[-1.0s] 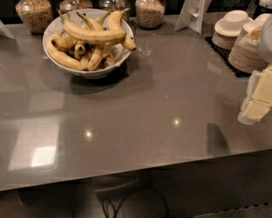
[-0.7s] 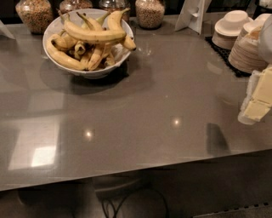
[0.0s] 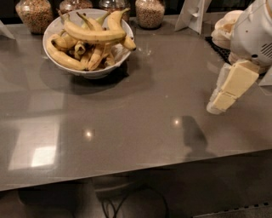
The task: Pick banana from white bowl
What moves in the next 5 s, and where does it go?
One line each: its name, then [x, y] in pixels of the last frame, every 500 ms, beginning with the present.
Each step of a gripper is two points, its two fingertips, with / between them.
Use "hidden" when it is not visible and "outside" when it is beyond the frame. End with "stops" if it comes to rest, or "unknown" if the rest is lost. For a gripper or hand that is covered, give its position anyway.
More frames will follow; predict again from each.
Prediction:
robot gripper with cream fingers: [213, 111]/[214, 37] [180, 96]/[185, 27] [164, 84]/[171, 20] [152, 78]/[155, 11] [135, 70]/[134, 4] [119, 64]/[114, 3] [100, 53]/[93, 12] [90, 46]/[84, 20] [89, 46]/[84, 25] [93, 45]/[87, 27] [98, 43]/[93, 25]

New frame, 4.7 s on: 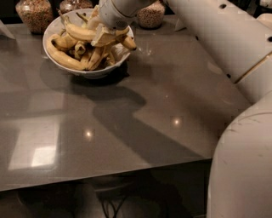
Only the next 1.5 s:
yellow banana: [95, 33] [98, 31] [105, 30] [111, 30]
robot gripper with cream fingers: [94, 44]/[88, 27] [100, 43]/[95, 25] [109, 42]/[103, 23] [115, 42]/[110, 23]

